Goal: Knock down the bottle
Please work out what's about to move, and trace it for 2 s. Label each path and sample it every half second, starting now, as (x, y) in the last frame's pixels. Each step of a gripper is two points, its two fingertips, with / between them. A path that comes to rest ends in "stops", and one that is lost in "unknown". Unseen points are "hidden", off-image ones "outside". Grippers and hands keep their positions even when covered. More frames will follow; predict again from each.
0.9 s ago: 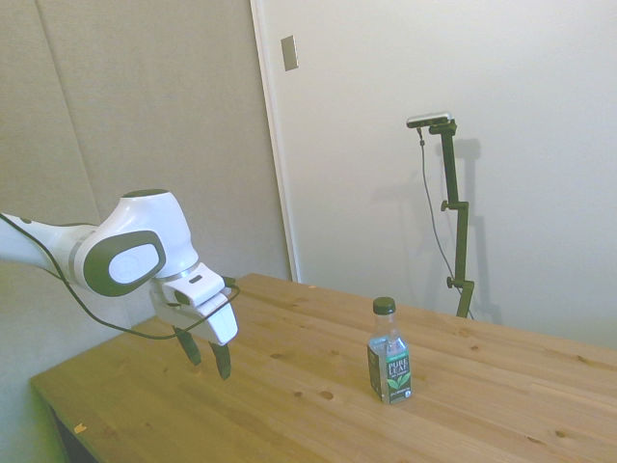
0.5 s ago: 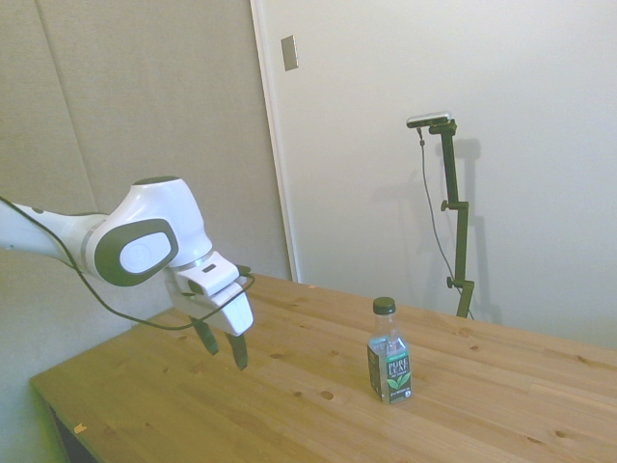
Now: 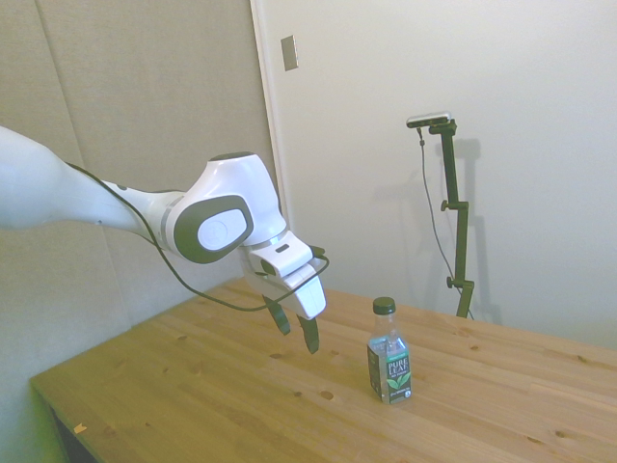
Pure Leaf tea bottle: (389, 357) (389, 357) (393, 356) (398, 355) (403, 354)
gripper: (312, 346)/(288, 330) (335, 346)/(313, 328) (348, 338)/(335, 327) (357, 332)/(354, 329) (402, 317)/(402, 317)

